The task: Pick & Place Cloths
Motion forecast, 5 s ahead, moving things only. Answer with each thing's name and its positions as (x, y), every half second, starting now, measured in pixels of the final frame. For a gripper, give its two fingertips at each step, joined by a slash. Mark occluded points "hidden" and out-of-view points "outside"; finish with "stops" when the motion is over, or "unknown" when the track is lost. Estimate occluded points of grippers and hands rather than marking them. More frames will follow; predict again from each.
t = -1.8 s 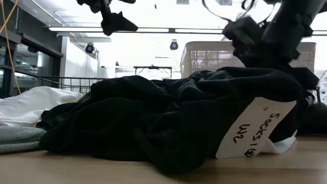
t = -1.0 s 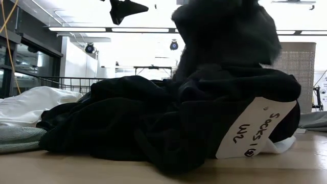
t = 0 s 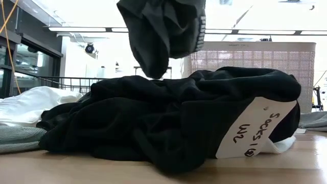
dark grey boxer briefs: (161, 28) (160, 22) (151, 9) (151, 9) (156, 6) (155, 5) (153, 4) (128, 10) (99, 19) (91, 45) (89, 70)
robot's left gripper: outside outside outside outside outside outside outside outside (112, 5)/(112, 5) (106, 46)/(106, 46) (99, 70)/(99, 70)

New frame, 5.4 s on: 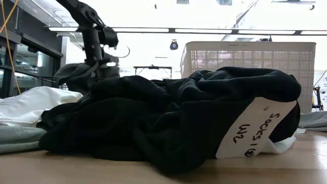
dark grey boxer briefs: (88, 80) (88, 88) (88, 89) (88, 89) (88, 89) (88, 89) (88, 90) (88, 90) (88, 89) (92, 85) (97, 87)
robot's left gripper: (99, 85)/(100, 85) (93, 99)/(94, 99) (93, 104)/(93, 104) (92, 96)/(101, 95) (89, 73)/(99, 71) (79, 69)/(89, 69) (75, 78)/(86, 78) (79, 79)/(85, 79) (83, 73)/(83, 73) (97, 57)/(97, 57) (99, 61)/(99, 61)

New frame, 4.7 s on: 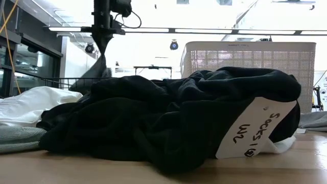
dark grey boxer briefs: (96, 83) (98, 89) (98, 92) (98, 94) stops
light grey cloth: (315, 122) (315, 122) (315, 122) (315, 122) (315, 122) (315, 122) (315, 122) (315, 122) (315, 122) (310, 98) (305, 74)
robot's left gripper: (102, 54)/(102, 54) (90, 72)/(90, 72) (84, 89)/(84, 89) (93, 77)/(98, 77) (96, 56)/(103, 53) (104, 41)/(110, 35) (110, 37)/(116, 30) stops
robot's right gripper: outside outside outside outside outside (248, 21)/(268, 34) (288, 86)/(316, 87) (294, 117)/(326, 121) (299, 121)/(321, 124) (310, 121)/(310, 121) (299, 68)/(299, 68)

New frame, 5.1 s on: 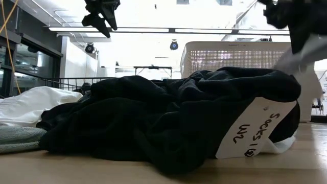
robot's left gripper: (110, 37)/(116, 30) (110, 37)/(116, 30) (110, 37)/(116, 30) (110, 37)/(116, 30) (110, 37)/(116, 30) (110, 36)/(116, 30) (110, 36)/(116, 29) (110, 36)/(116, 29) (110, 36)/(116, 29) (110, 35)/(116, 27) (113, 31)/(119, 21)
robot's right gripper: (296, 53)/(296, 53) outside outside outside outside outside outside outside outside outside outside

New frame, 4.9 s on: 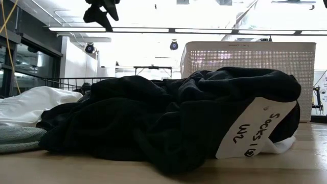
black underwear with white tag: (121, 106) (121, 106) (121, 106) (121, 106) (120, 103) (119, 99) (122, 89) (130, 71) (138, 54) (139, 43) (129, 43)
robot's left gripper: (112, 31)/(118, 21) (115, 44)/(125, 34) (119, 75)/(133, 70) (115, 96)/(139, 91) (113, 109)/(132, 107) (121, 107)/(123, 106) (141, 67)/(141, 67) (151, 15)/(151, 14) (144, 3)/(144, 3) (134, 2)/(134, 2) (126, 14)/(126, 14)
robot's right gripper: outside outside outside outside outside outside outside outside (324, 25)/(323, 39) (320, 26)/(320, 39) (316, 26)/(317, 39)

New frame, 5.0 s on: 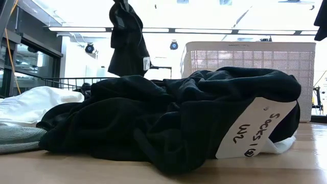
black underwear with white tag: (129, 43) (107, 53) (84, 63) (74, 71) (82, 77) (90, 83) (94, 91) (96, 96) (94, 95) stops
robot's left gripper: (126, 14)/(126, 14) (111, 34)/(112, 34) (84, 50)/(84, 50) (70, 55)/(70, 55) (89, 57)/(90, 57) (97, 74)/(97, 74) (92, 92)/(92, 92) (88, 104)/(89, 105) (85, 94)/(96, 96) (89, 74)/(101, 75) (93, 49)/(104, 46)
robot's right gripper: (316, 26)/(317, 39) (316, 26)/(317, 39) (309, 26)/(314, 39) (305, 26)/(314, 39) stops

